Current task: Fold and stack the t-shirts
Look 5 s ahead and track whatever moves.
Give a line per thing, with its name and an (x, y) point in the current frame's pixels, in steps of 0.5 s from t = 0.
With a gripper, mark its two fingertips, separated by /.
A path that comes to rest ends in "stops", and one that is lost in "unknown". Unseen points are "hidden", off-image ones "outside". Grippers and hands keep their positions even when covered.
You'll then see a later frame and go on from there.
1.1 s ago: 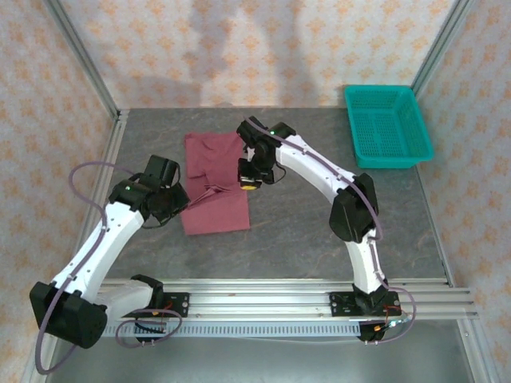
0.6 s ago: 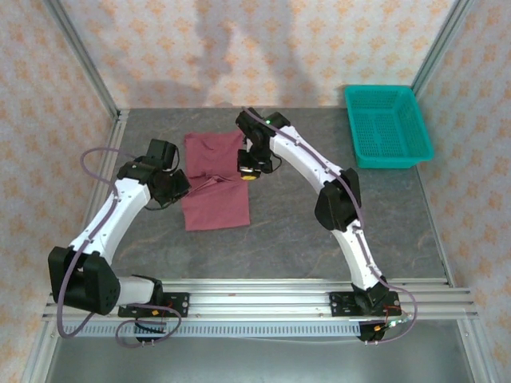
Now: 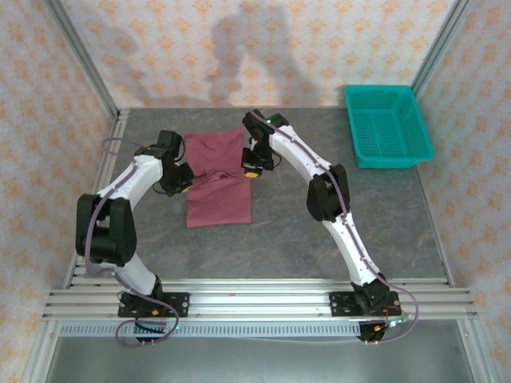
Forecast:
maroon t-shirt: (217, 179) (213, 173) (213, 173) (213, 173) (213, 173) (213, 173) (212, 175) (218, 184) (233, 207) (233, 205) (233, 202)
robot's left gripper: (187, 187)/(187, 187) (183, 173)/(187, 170) (164, 148)/(180, 134) (168, 221)/(185, 206) (179, 229)/(191, 216) (184, 223)/(192, 215) (189, 219)/(189, 219) (189, 221)/(189, 221) (198, 238)/(198, 238) (197, 218)/(197, 218) (194, 201)/(194, 201)
robot's right gripper: (249, 176)/(249, 176) (236, 154)/(247, 161) (242, 135)/(257, 145) (244, 200)/(259, 209) (235, 203)/(246, 211) (237, 205)/(248, 213) (238, 210)/(238, 210) (248, 214)/(248, 214) (259, 244)/(260, 244) (258, 225)/(258, 226) (261, 202)/(261, 202)

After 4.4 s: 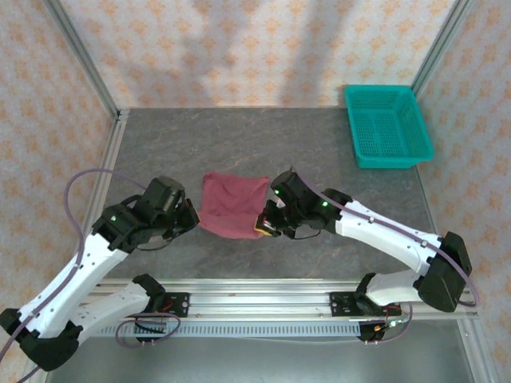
maroon t-shirt: (233, 205) (233, 203) (232, 200) (233, 200) (232, 193) (232, 193) (232, 193) (232, 193) (233, 192) (245, 186) (263, 185)
robot's left gripper: (196, 219)/(196, 219) (194, 204)/(194, 204) (195, 187)/(195, 187) (200, 179)/(200, 179) (185, 128)/(207, 112) (169, 153)/(195, 137) (177, 182)/(202, 169) (165, 190)/(191, 177) (158, 196)/(185, 183) (155, 203)/(182, 189) (158, 207)/(185, 193)
robot's right gripper: (258, 228)/(258, 228) (261, 205)/(261, 205) (261, 186)/(261, 186) (262, 183)/(262, 183) (264, 122)/(277, 133) (274, 159)/(292, 167) (257, 173)/(275, 179) (249, 171)/(266, 175) (259, 176)/(261, 176) (278, 174)/(278, 174) (287, 172)/(304, 170)

